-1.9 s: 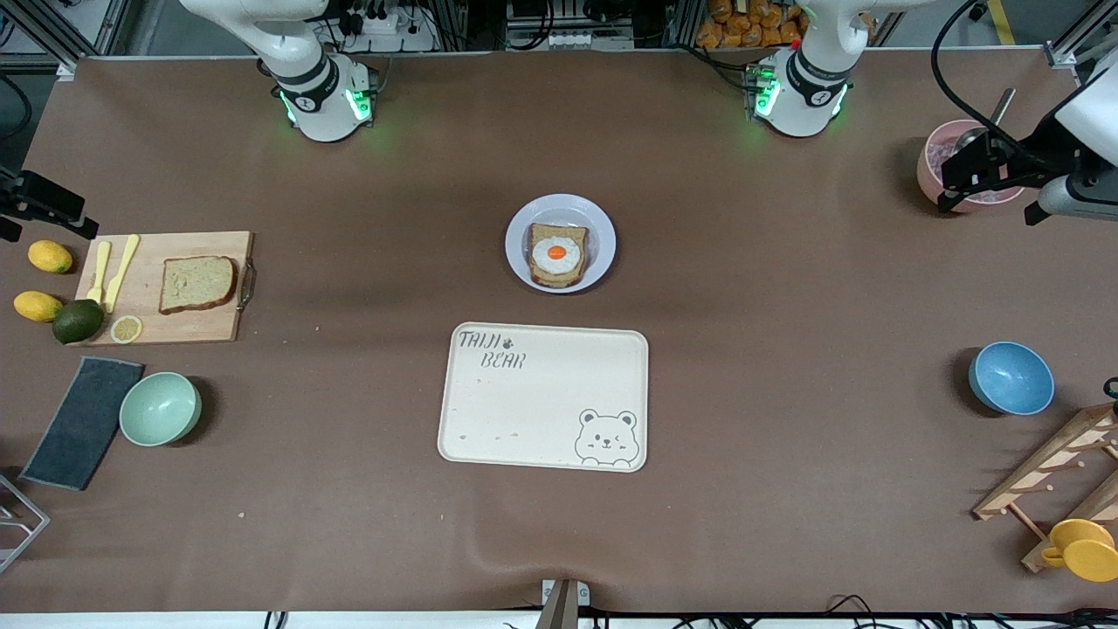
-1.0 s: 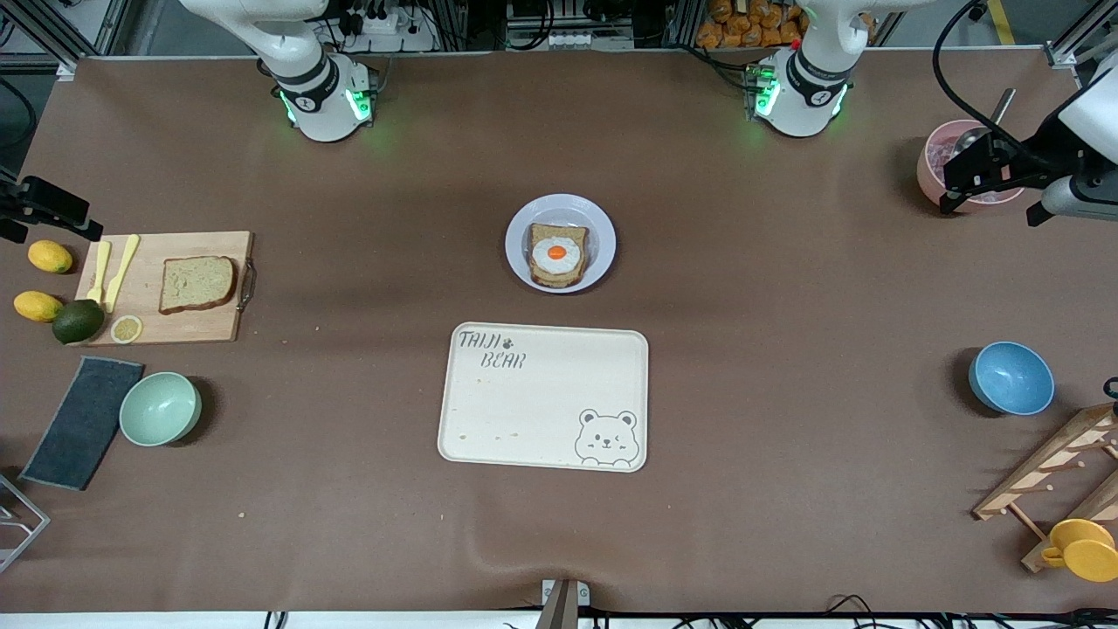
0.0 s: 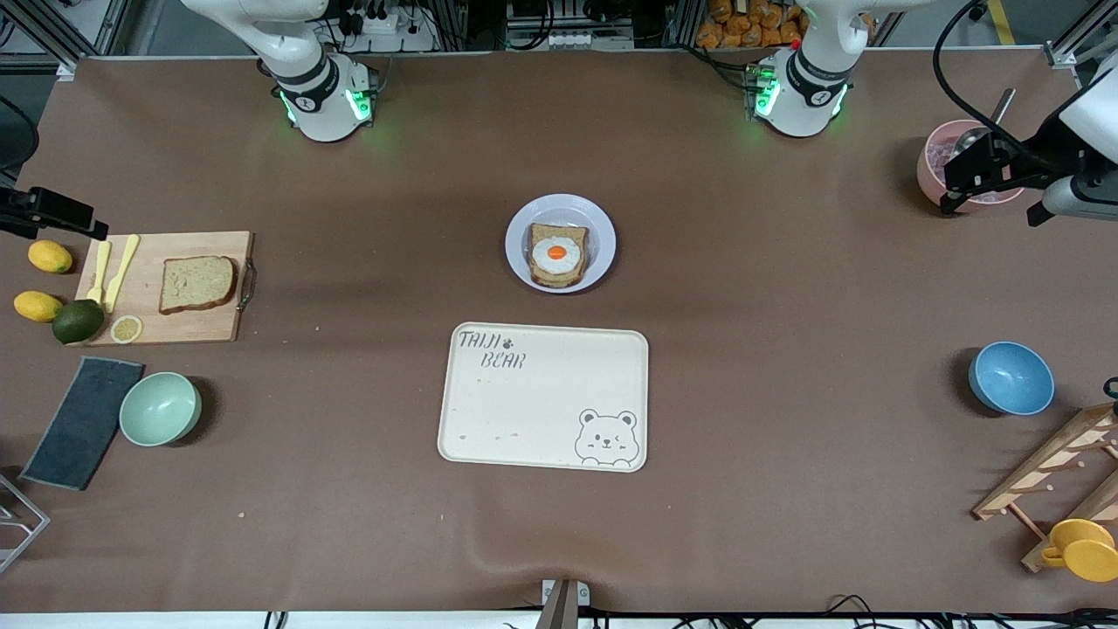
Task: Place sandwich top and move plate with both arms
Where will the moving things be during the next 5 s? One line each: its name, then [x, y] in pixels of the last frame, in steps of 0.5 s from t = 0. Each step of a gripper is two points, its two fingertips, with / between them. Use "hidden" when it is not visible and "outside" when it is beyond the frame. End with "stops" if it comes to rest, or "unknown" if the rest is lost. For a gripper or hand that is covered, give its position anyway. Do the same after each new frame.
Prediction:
plain bread slice: [197, 283] [197, 283] [197, 283] [197, 283] [197, 283] [197, 283] [197, 283] [197, 283] [197, 283] [210, 283] [261, 285]
robot's left gripper: [945, 209]/[1025, 219] [960, 220]/[1038, 228] [939, 280]/[1005, 285] [880, 287]/[936, 294] [849, 282]/[901, 291] [773, 274]/[816, 285] [783, 272]/[826, 288] [864, 261]/[932, 272] stops
robot's right gripper: [39, 232]/[103, 233] [57, 247]/[117, 251] [67, 259]/[121, 260] [83, 272]/[130, 270] [109, 283]/[151, 277] [129, 286]/[160, 279] [144, 293]/[170, 286] [153, 291]/[172, 285] [162, 288]/[170, 286] [168, 289]/[169, 289] [190, 294]/[191, 293]

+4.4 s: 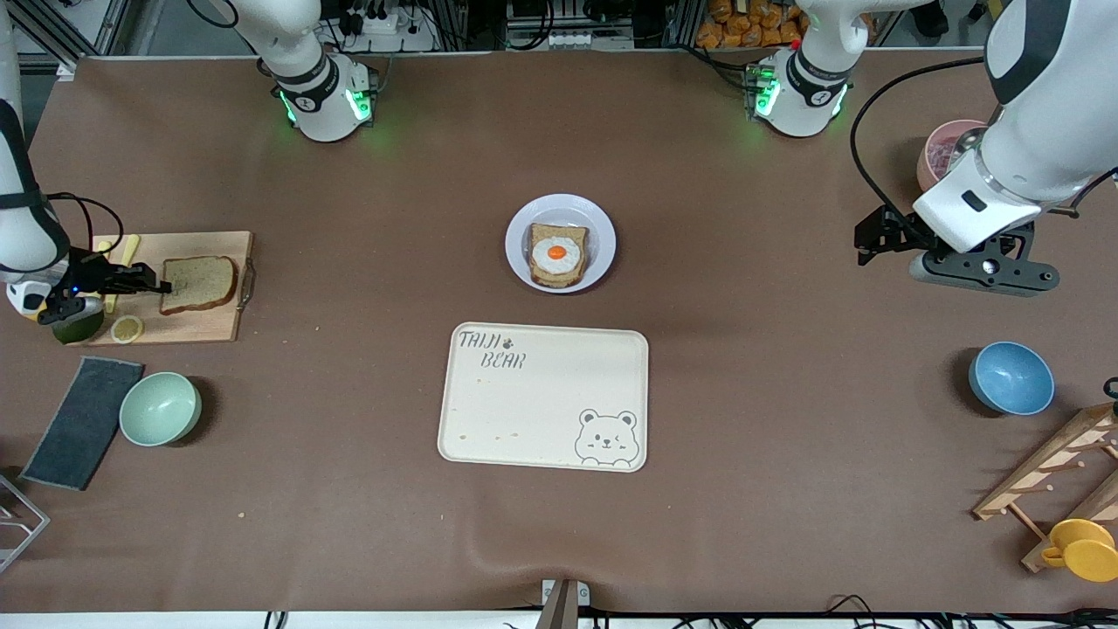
plain bread slice: [197, 283] [248, 285] [299, 287] [350, 288] [421, 272] [491, 255] [524, 248] [537, 244] [550, 240] stops
robot's left gripper: [863, 260]/[931, 271] [863, 260]/[932, 271] [863, 260]/[932, 271] [863, 260]/[932, 271] [863, 260]/[932, 271] [864, 261]/[932, 271] [863, 262]/[931, 272] [861, 263]/[929, 273] [860, 263]/[927, 274] [850, 270]/[907, 279] [803, 261]/[845, 282]
robot's right gripper: [165, 288]/[166, 288] [185, 294]/[185, 294] [230, 298]/[231, 298] [314, 295]/[315, 294] [384, 287]/[386, 286] [465, 262]/[467, 261] [517, 240]/[519, 239] [531, 234]/[533, 233] [520, 242]/[530, 239] [496, 259]/[530, 248] [434, 288]/[470, 276]

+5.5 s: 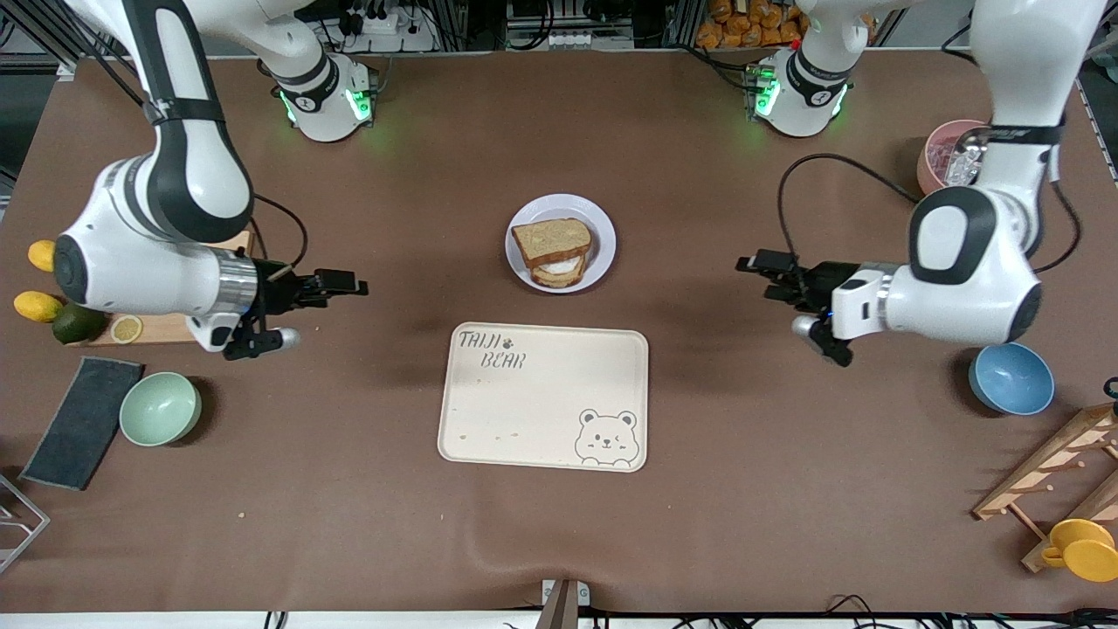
robot's left gripper: [742, 264]/[769, 289] [708, 272]/[729, 298] [702, 269]/[717, 294] [660, 261]/[671, 286] [619, 255]/[634, 278] [600, 252]/[617, 273] [595, 240]/[611, 260] [592, 238]/[606, 255] [595, 245]/[598, 247] stops
robot's right gripper: [331, 300]/[369, 288] [258, 321]/[302, 308] [187, 332]/[237, 318] [105, 330]/[159, 317] [24, 251]/[89, 235] outside/[69, 214] outside/[71, 212] outside/[71, 228] outside/[71, 231] [1, 248]/[79, 239] [6, 251]/[83, 242]

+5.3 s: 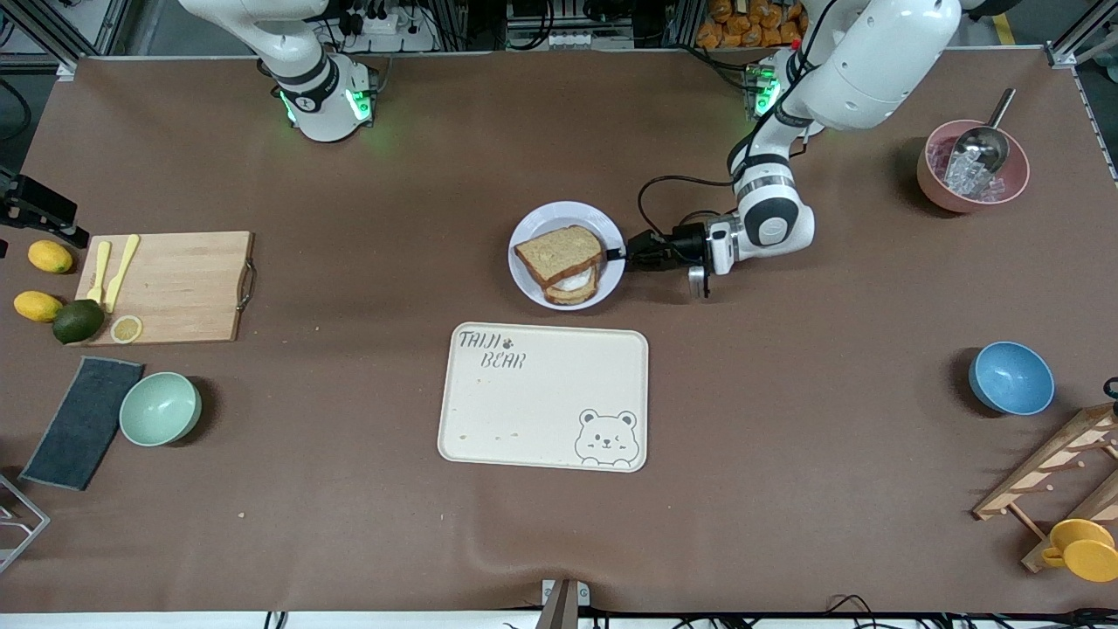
plain bread slice: [559, 253] [590, 309] [585, 352] [573, 392] [564, 412] [560, 408] stops
white round plate: [566, 255] [594, 308] [589, 350] [577, 389] [568, 410] stops
bread slice with fried egg: [566, 271] [598, 327] [596, 368] [586, 407] [578, 426] [575, 423] stops
robot's left gripper: [607, 257]/[608, 258] [640, 300]/[640, 301] [649, 339]/[649, 340] [636, 381]/[635, 381] [606, 386]/[606, 386] [601, 380]/[601, 380] [596, 376]/[604, 380] [614, 379]/[630, 381] [656, 388]/[679, 386] [756, 423]/[791, 430] [827, 430]/[867, 446]

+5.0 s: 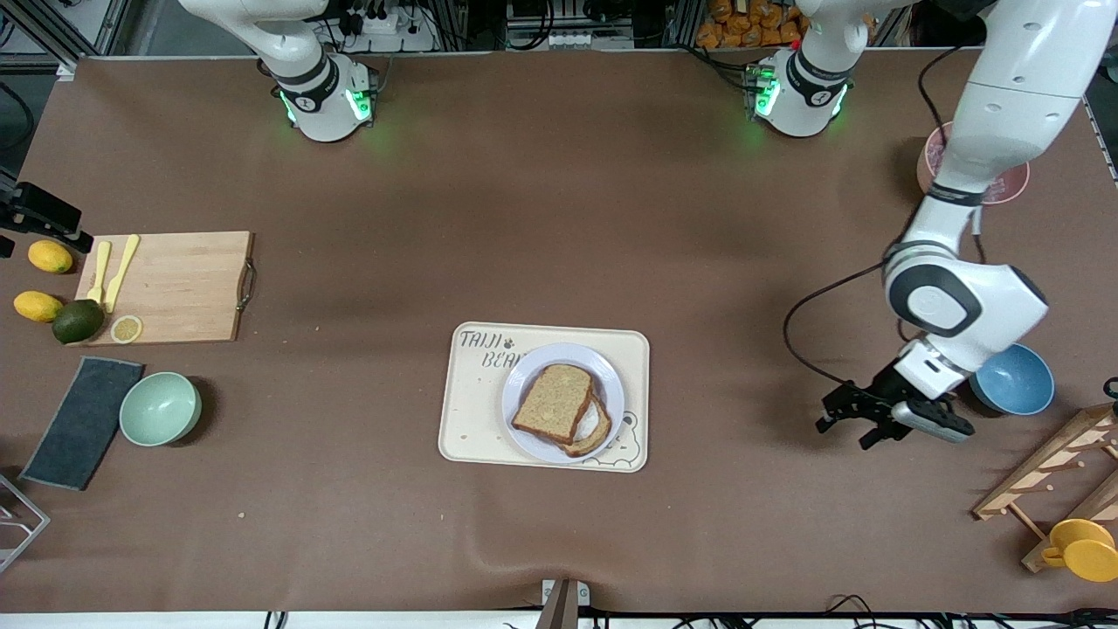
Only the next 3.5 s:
robot's left gripper: [823, 431]/[863, 446] [893, 401]/[940, 420] [938, 361]/[997, 372] [914, 283]/[985, 286] [962, 206]/[1038, 205] [934, 201]/[1007, 200] [927, 203]/[1001, 204] [940, 202]/[1016, 207]

